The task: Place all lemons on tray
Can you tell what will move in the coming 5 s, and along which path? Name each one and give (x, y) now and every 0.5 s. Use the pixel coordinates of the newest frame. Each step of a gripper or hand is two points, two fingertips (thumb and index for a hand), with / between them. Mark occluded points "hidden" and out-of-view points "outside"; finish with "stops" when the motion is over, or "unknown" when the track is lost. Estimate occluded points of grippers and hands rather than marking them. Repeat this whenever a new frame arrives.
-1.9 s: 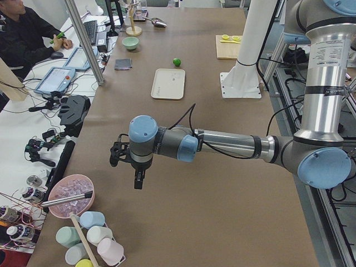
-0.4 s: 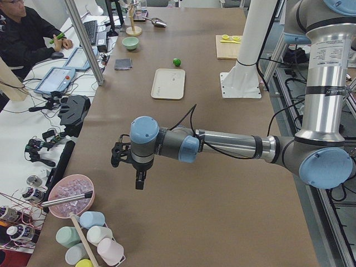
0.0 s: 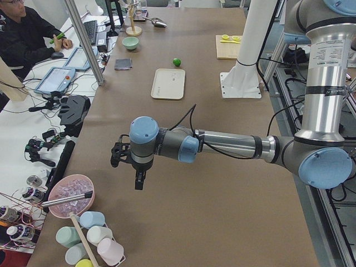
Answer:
hand on the left: (55, 35)/(63, 40) (55, 35)/(63, 40) (54, 36)/(62, 41) (54, 39)/(60, 43) (54, 41)/(59, 45) (52, 43)/(57, 47) (51, 45)/(56, 49) (52, 47)/(58, 51) (54, 48)/(60, 52) stops
hand on the right: (65, 43)/(68, 48) (65, 43)/(68, 48) (62, 41)/(66, 45) (59, 38)/(63, 39) (55, 35)/(59, 34) (56, 35)/(61, 33) (59, 37)/(66, 35) (71, 29)/(78, 27) (82, 23)/(88, 20) (85, 23)/(91, 21) (85, 23)/(91, 21)
robot's left gripper: (140, 186)/(143, 166) (140, 187)/(144, 167) (133, 187)/(139, 167) (128, 185)/(135, 166) (126, 177)/(133, 158) (130, 163)/(134, 145) (134, 153)/(135, 136) (141, 142)/(141, 125) (144, 139)/(143, 123) stops
robot's right gripper: (182, 3)/outside (180, 2)/outside (178, 4)/(179, 1) (175, 4)/(175, 0) (173, 10)/(172, 6) (169, 23)/(169, 19) (168, 39)/(170, 35) (173, 51)/(177, 46) (175, 57)/(179, 52) (173, 62)/(178, 57) (173, 65)/(178, 59)

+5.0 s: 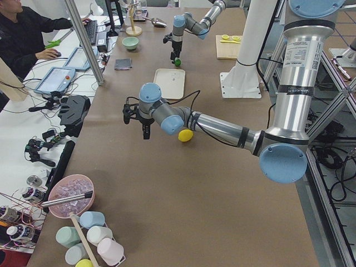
yellow lemon: (185, 135) (185, 135) (185, 135) (185, 135) (185, 135) (185, 135) (185, 135) (185, 135) (185, 135) (180, 124) (173, 108)
green lime: (177, 62) (177, 62) (173, 58) (168, 54) (164, 51) stops
robot's left gripper: (145, 137)/(145, 121) (146, 137)/(146, 121) (149, 130)/(148, 115) (157, 130)/(154, 117) (171, 138)/(167, 125) (180, 138)/(173, 126) (185, 138)/(178, 127) (187, 140)/(181, 129) (188, 139)/(184, 131) (182, 129)/(179, 121) (172, 104)/(171, 95)
robot's right gripper: (173, 65)/(178, 59) (173, 65)/(177, 61) (168, 60)/(171, 57) (163, 55)/(166, 52) stops

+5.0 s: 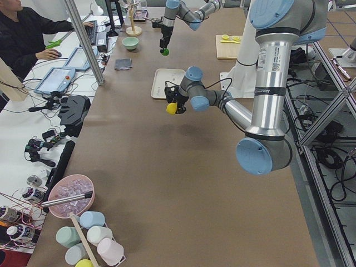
yellow lemon: (173, 108) (169, 98) (165, 88) (163, 83) (165, 85) (167, 87) stops
green lime: (165, 52) hidden hidden hidden hidden hidden hidden hidden hidden (170, 73) (170, 73)
hand on the right: (86, 27)/(93, 25) (86, 27)/(93, 25) (86, 27)/(93, 25) (86, 27)/(93, 25) (86, 27)/(93, 25) (86, 27)/(93, 25) (84, 29)/(90, 28) (78, 33)/(84, 33) (74, 37)/(78, 38) stops
robot's left gripper: (173, 105)/(171, 96) (165, 91)/(164, 83) (164, 89)/(164, 80) (166, 88)/(165, 80) (168, 91)/(167, 84) (170, 93)/(169, 85) (167, 91)/(167, 80) (156, 88)/(158, 77) (144, 102)/(149, 92) (143, 126)/(148, 115) (144, 158)/(150, 144)
robot's right gripper: (161, 55)/(164, 53) (162, 61)/(164, 59) (165, 68)/(167, 66) (168, 73)/(169, 71) (167, 73)/(169, 69) (161, 67)/(164, 64) (157, 61)/(160, 59) (154, 51)/(156, 49) (155, 41)/(155, 38) (156, 28)/(156, 25) (165, 21)/(164, 18)

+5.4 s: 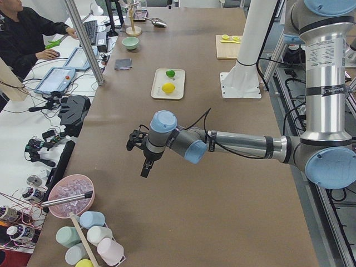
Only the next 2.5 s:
robot's left gripper: (144, 175)/(151, 159) (146, 179)/(152, 161) (149, 186)/(155, 167) (153, 190)/(157, 171) stops
robot's right gripper: (170, 12)/(169, 8) (177, 2)/outside (183, 4)/outside stops

